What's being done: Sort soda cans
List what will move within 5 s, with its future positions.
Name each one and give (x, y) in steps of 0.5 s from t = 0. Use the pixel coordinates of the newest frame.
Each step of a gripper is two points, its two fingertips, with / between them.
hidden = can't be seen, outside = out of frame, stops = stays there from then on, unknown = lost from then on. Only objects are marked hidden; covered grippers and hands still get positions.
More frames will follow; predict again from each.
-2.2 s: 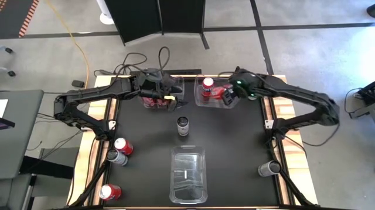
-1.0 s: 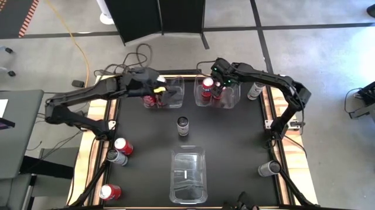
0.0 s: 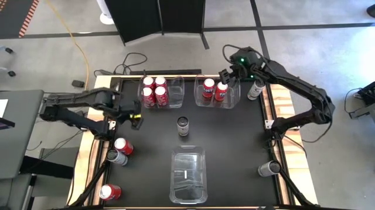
red soda can: (124, 146) (124, 146) (126, 148) (133, 145) (144, 131) (161, 124) (177, 117) (192, 113) (196, 118) (199, 117) (199, 117)
robot's left gripper: (124, 121)/(137, 128) (114, 134)/(129, 140) (118, 143)/(132, 148) (128, 142)/(137, 145) (140, 122)/(149, 126) (159, 100)/(167, 106) (184, 94)/(190, 102) (194, 106)/(199, 114) (199, 108)/(204, 118) (202, 106)/(204, 118) (200, 94)/(201, 108)
robot's right gripper: (218, 73)/(228, 67) (212, 80)/(222, 73) (210, 80)/(220, 73) (210, 80)/(220, 73) (213, 82)/(223, 75) (223, 94)/(232, 87) (234, 99)/(243, 92) (232, 103)/(240, 96) (226, 105)/(234, 98) (221, 107)/(227, 98) (204, 112)/(207, 100)

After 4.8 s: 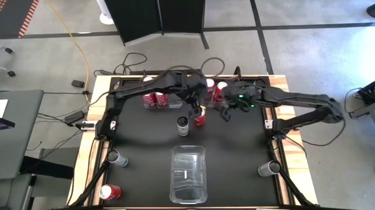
red soda can: (199, 117) (199, 117) (199, 116) (198, 115) (199, 119) (200, 124) (203, 128) (206, 132) (204, 132) (203, 116) (202, 97)
robot's left gripper: (200, 97)/(202, 111) (190, 94)/(192, 108) (172, 101)/(176, 114) (171, 103)/(176, 114) (170, 101)/(176, 113) (170, 101)/(176, 113) (170, 102)/(175, 113) (168, 102)/(174, 114) (169, 101)/(174, 113) (172, 99)/(177, 111) (191, 87)/(194, 102)
robot's right gripper: (212, 109)/(216, 97) (200, 115)/(204, 103) (197, 115)/(200, 103) (196, 119)/(198, 108) (198, 107)/(202, 97) (204, 120)/(204, 108) (204, 131)/(197, 121) (211, 135)/(205, 125) (209, 137)/(204, 127) (203, 124)/(202, 114) (202, 100)/(204, 89)

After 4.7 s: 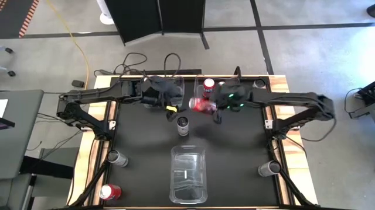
red soda can: (202, 106) (203, 92) (203, 83) (204, 80) (202, 86) (198, 96) (197, 102) (199, 102) (202, 98) (210, 95) (210, 96)
robot's left gripper: (182, 96)/(186, 109) (192, 81)/(197, 96) (198, 80)/(203, 96) (206, 79)/(210, 93) (206, 81)/(209, 93) (197, 94)/(199, 106) (193, 100)/(194, 113) (192, 102)/(193, 114) (185, 96)/(189, 111) (179, 98)/(184, 111) (180, 96)/(186, 109)
robot's right gripper: (201, 112)/(202, 101) (202, 97)/(204, 86) (205, 86)/(207, 74) (206, 87)/(206, 75) (207, 86)/(207, 74) (209, 98)/(211, 85) (198, 109)/(200, 95) (197, 110)/(197, 98) (200, 104)/(203, 93) (211, 96)/(216, 87) (207, 100)/(211, 91)

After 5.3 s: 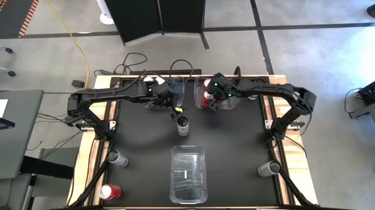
red soda can: (110, 192) (110, 192) (110, 192) (110, 192) (110, 192) (110, 192) hidden hidden (112, 193) (118, 194) hidden
robot's left gripper: (179, 96)/(185, 109) (179, 96)/(185, 109) (170, 96)/(177, 109) (139, 122)/(148, 133) (112, 159)/(124, 169) (102, 175)/(115, 186) (109, 182)/(114, 199) (100, 183)/(101, 201) (103, 187)/(106, 203) (108, 189)/(113, 202) (127, 184)/(132, 198)
robot's right gripper: (205, 103)/(209, 93) (204, 102)/(208, 91) (206, 89)/(212, 79) (209, 84)/(216, 74) (207, 90)/(213, 78) (208, 100)/(213, 88) (206, 106)/(210, 94) (203, 112)/(207, 102) (202, 123)/(207, 113) (202, 124)/(207, 114) (203, 121)/(208, 111)

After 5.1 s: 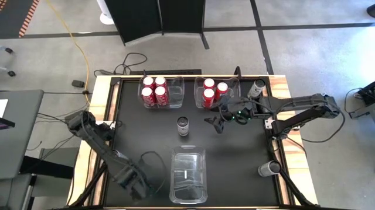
red soda can: hidden (156, 155) (183, 122) (197, 103) (187, 113) (186, 115) (183, 112) (181, 112) stops
robot's left gripper: (130, 179)/(134, 192) (150, 152)/(152, 165) (182, 111)/(186, 122) (194, 101)/(198, 112) (184, 108)/(185, 118) (186, 107)/(185, 118) (186, 106)/(186, 118) (183, 90)/(187, 103) (171, 82)/(175, 96) (165, 84)/(170, 97) (165, 84)/(170, 97)
robot's right gripper: (204, 120)/(209, 110) (213, 113)/(219, 103) (222, 97)/(230, 88) (228, 93)/(237, 84) (223, 94)/(232, 87) (219, 94)/(226, 86) (218, 95)/(226, 87) (204, 103)/(209, 93) (183, 110)/(185, 98) (177, 112)/(179, 101) (179, 116)/(181, 104)

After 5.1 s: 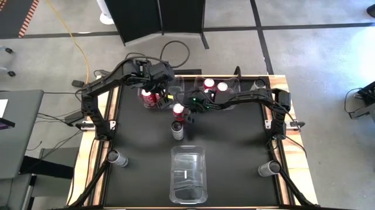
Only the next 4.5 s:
red soda can: (179, 113) (178, 113) (179, 113) (181, 113) (178, 113) (175, 113) (175, 113) (176, 113) (186, 104) (197, 92)
robot's right gripper: (178, 117)/(180, 105) (176, 115)/(179, 103) (177, 114)/(179, 105) (184, 116)/(186, 106) (181, 116)/(183, 105) (174, 113)/(176, 99) (170, 116)/(172, 102) (173, 116)/(174, 106) (180, 109)/(181, 100) (206, 95)/(210, 87)

